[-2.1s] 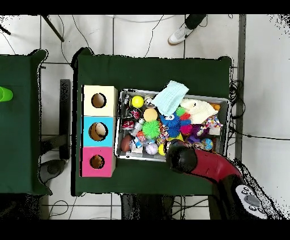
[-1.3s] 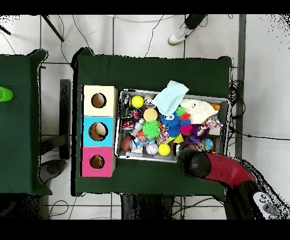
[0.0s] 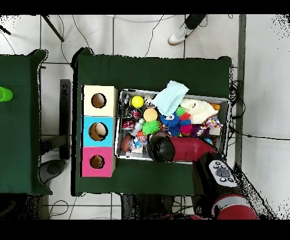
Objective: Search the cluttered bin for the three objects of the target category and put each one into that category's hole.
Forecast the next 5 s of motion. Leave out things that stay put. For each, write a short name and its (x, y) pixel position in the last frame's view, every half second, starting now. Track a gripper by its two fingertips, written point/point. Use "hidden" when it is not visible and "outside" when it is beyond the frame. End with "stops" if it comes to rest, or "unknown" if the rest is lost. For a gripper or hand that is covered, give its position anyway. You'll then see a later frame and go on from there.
gripper: (155, 135)/(163, 133) (165, 132)/(173, 131) (168, 134)/(176, 133) (162, 134)/(170, 132) (155, 131)/(163, 129) (162, 131)/(170, 129) (164, 129)/(172, 128) (160, 130)/(168, 128) (161, 130)/(167, 129) (164, 130)/(164, 130) (164, 128)/(164, 128)

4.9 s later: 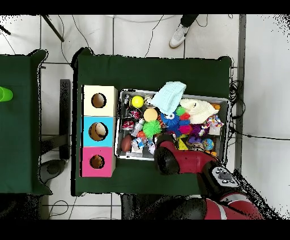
gripper: (164, 128)/(164, 128) (171, 127)/(171, 127) (179, 126)/(179, 126) (178, 124)/(178, 124) (163, 122)/(166, 122) (161, 123)/(170, 121) (168, 126)/(177, 125) (168, 127)/(176, 126) (169, 130)/(177, 128) (172, 130)/(181, 129) (168, 129)/(177, 127)

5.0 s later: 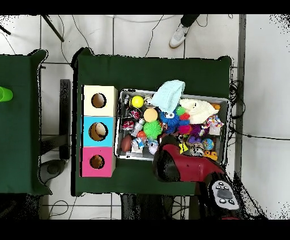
clear and blue plastic wrapper: (144, 143) (144, 143) (144, 143) (143, 143) (143, 143) (142, 142) (141, 140) (140, 138) stops
gripper: (169, 129)/(178, 127) (161, 128)/(169, 126) (164, 128)/(173, 126) (165, 132)/(173, 130) (163, 134)/(171, 132) (162, 135)/(170, 133) (162, 132)/(170, 130) (164, 127)/(172, 126) (164, 127)/(172, 125) (165, 127)/(172, 125) (169, 121)/(169, 121)

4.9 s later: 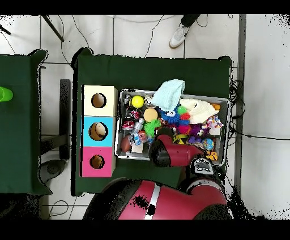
gripper: (169, 122)/(169, 122) (169, 121)/(169, 121) (169, 121)/(169, 121) (170, 125)/(170, 125) (178, 123)/(178, 123) (182, 113)/(182, 113) (169, 105)/(169, 105) (177, 106)/(177, 106) (188, 113)/(190, 113) (180, 111)/(189, 110) (180, 109)/(189, 107)

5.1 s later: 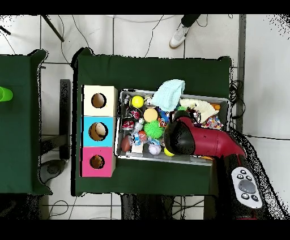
gripper: (181, 109)/(190, 108) (172, 110)/(182, 108) (162, 117)/(171, 115) (167, 125)/(176, 124) (167, 130)/(175, 128) (161, 131)/(170, 129) (159, 135)/(167, 133) (165, 136)/(173, 134) (167, 132)/(176, 130) (167, 130)/(176, 128) (167, 127)/(175, 125)

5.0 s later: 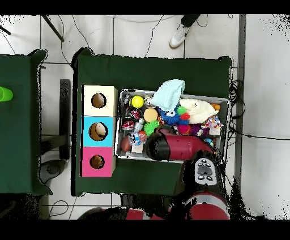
gripper: (165, 126)/(173, 124) (162, 119)/(171, 117) (172, 122)/(181, 121) (168, 124)/(176, 122) (168, 118)/(176, 116) (170, 112)/(179, 110) (169, 110)/(178, 109) (164, 107)/(173, 105) (169, 107)/(178, 106) (172, 110)/(181, 109) (162, 113)/(171, 111)

